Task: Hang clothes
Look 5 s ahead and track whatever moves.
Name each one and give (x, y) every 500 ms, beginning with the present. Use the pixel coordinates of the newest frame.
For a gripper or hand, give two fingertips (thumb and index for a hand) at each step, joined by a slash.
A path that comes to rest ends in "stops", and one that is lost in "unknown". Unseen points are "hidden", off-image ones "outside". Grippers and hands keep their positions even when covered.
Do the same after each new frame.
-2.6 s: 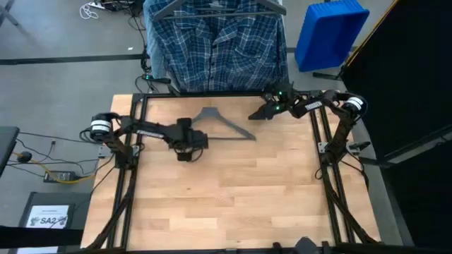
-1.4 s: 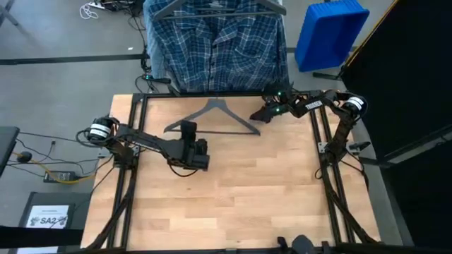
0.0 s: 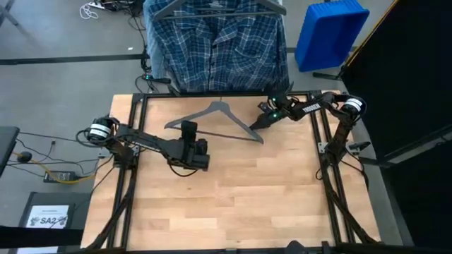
grey clothes hanger: (215, 120) (214, 120) (213, 121) (215, 126) (212, 125) (208, 124) (207, 124) (207, 124) (206, 124) (206, 124) (213, 121)
left gripper: (185, 131)/(185, 137) (185, 132)/(185, 137) (185, 132)/(185, 138) (185, 131)/(185, 137) (183, 133)/(184, 139) (181, 135)/(182, 142) (178, 131)/(180, 140) (177, 127)/(181, 136) (177, 128)/(180, 134) (178, 129)/(181, 133) (184, 126)/(186, 130)
right gripper: (249, 127)/(250, 129) (249, 128)/(251, 131) (250, 130)/(251, 132) (253, 138)/(255, 140) (253, 135)/(255, 137) (253, 133)/(254, 135) (253, 132)/(254, 134) (263, 128)/(264, 130) (268, 131)/(268, 133) stops

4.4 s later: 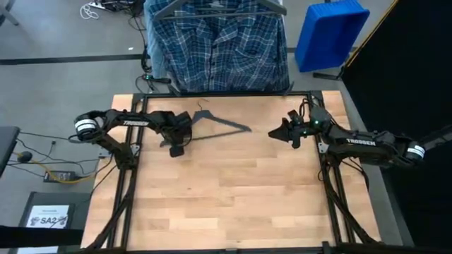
grey clothes hanger: (205, 125) (212, 122) (219, 119) (217, 121) (211, 123) (211, 123) (211, 124) (214, 131) (219, 138) (223, 131) (223, 127)
left gripper: (177, 129)/(179, 133) (183, 126)/(185, 131) (189, 124)/(191, 128) (189, 124)/(193, 131) (187, 123)/(192, 132) (186, 118)/(189, 129) (187, 122)/(189, 128) (189, 123)/(191, 128) (198, 127)/(199, 131) (202, 121)/(204, 125) (204, 117)/(205, 121)
right gripper: (268, 133)/(268, 135) (266, 133)/(267, 135) (264, 133)/(265, 135) (256, 132)/(257, 134) (254, 133)/(255, 135) (254, 135)/(255, 138) (255, 135)/(256, 138) (255, 135)/(256, 138) (254, 138)/(255, 141) (250, 144)/(252, 148) (250, 146)/(254, 150)

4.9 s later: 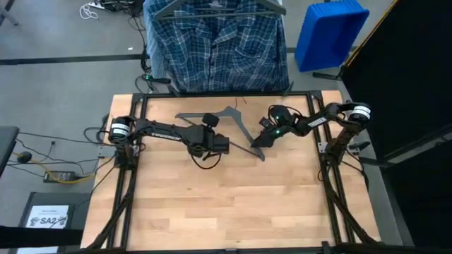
grey clothes hanger: (223, 128) (222, 123) (218, 114) (214, 99) (213, 76) (216, 43) (216, 15) (215, 3) (217, 2) (220, 3) (221, 3)
left gripper: (204, 118)/(206, 122) (201, 113)/(203, 117) (196, 108)/(198, 112) (190, 100)/(192, 104) (191, 88)/(201, 92) (190, 73)/(201, 75) (196, 59)/(207, 60) (202, 48)/(213, 50) (202, 49)/(212, 51) (199, 51)/(210, 53) (198, 58)/(209, 60)
right gripper: (250, 145)/(254, 149) (252, 152)/(255, 156) (251, 140)/(253, 144) (252, 119)/(253, 122) (258, 89)/(258, 92) (263, 64)/(263, 68) (261, 36)/(261, 40) (257, 16)/(256, 20) (258, 14)/(258, 18) (264, 12)/(263, 20) (279, 25)/(279, 34)
hand on the right: outside outside outside outside outside outside outside (304, 227)/(311, 226) (307, 223)/(314, 223) (307, 233)/(318, 216) (320, 231)/(335, 211)

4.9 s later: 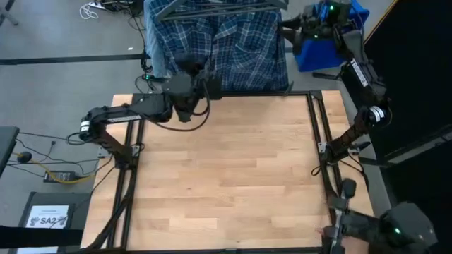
left gripper: (198, 56)/(209, 57) (201, 78)/(210, 83) (204, 100)/(210, 108) (204, 115)/(208, 121) (204, 125)/(207, 128) (204, 120)/(207, 124) (205, 118)/(209, 122) (207, 118)/(210, 123) (200, 116)/(203, 118) (205, 116)/(208, 118) (203, 100)/(208, 102)
right gripper: (279, 23)/(279, 32) (276, 41)/(276, 48) (273, 62)/(273, 67) (265, 102)/(265, 106) (259, 130)/(259, 133) (258, 126)/(258, 128) (258, 125)/(257, 127) (257, 126)/(256, 129) (254, 129)/(254, 132) (249, 136)/(249, 139) (251, 118)/(249, 121)

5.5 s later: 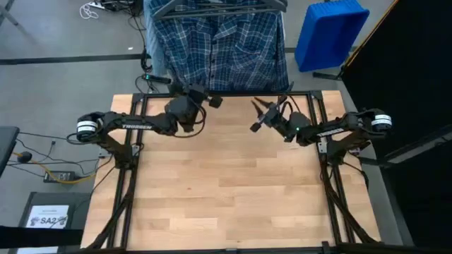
left gripper: (201, 82)/(208, 85) (203, 73)/(211, 77) (205, 72)/(212, 76) (208, 72)/(215, 76) (210, 72)/(216, 76) (207, 69)/(214, 73) (204, 65)/(212, 69) (198, 43)/(208, 46) (196, 26)/(207, 29) (196, 16)/(206, 20) (194, 7)/(198, 12)
right gripper: (254, 97)/(251, 101) (254, 98)/(251, 101) (254, 96)/(251, 99) (252, 94)/(249, 97) (240, 93)/(237, 97) (236, 96)/(234, 99) (233, 99)/(232, 102) (236, 97)/(234, 101) (238, 95)/(236, 99) stops
hand on the left: outside outside outside outside outside outside outside outside (192, 234)/(143, 228) (186, 209)/(146, 206) (178, 192)/(152, 193)

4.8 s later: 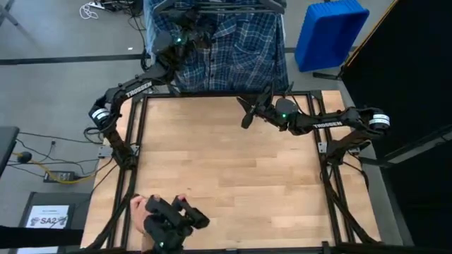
grey clothes hanger: (219, 3) (221, 2) (226, 1) (229, 1) (230, 2) (230, 11) (231, 41) (221, 93) (212, 121) (208, 129) (204, 136)
left gripper: (195, 10)/(201, 15) (194, 7)/(197, 11) (195, 7)/(198, 11) (196, 9)/(198, 13) (196, 11)/(198, 15) (198, 29)/(200, 33) (197, 57)/(199, 61) (190, 103)/(191, 108) (187, 105)/(191, 110) (190, 72)/(198, 76) (193, 38)/(204, 43)
right gripper: (239, 95)/(237, 98) (239, 95)/(237, 98) (239, 95)/(237, 98) (239, 95)/(237, 98) (239, 95)/(237, 98) (250, 93)/(247, 96) (267, 88)/(264, 91) (278, 87)/(274, 89) (275, 90)/(271, 92) (268, 94)/(264, 97) (261, 99)/(258, 102)
hand on the left: (183, 196)/(155, 197) (176, 190)/(153, 192) (175, 190)/(160, 191) (174, 200)/(160, 202) (168, 211)/(155, 218) outside outside outside outside outside outside

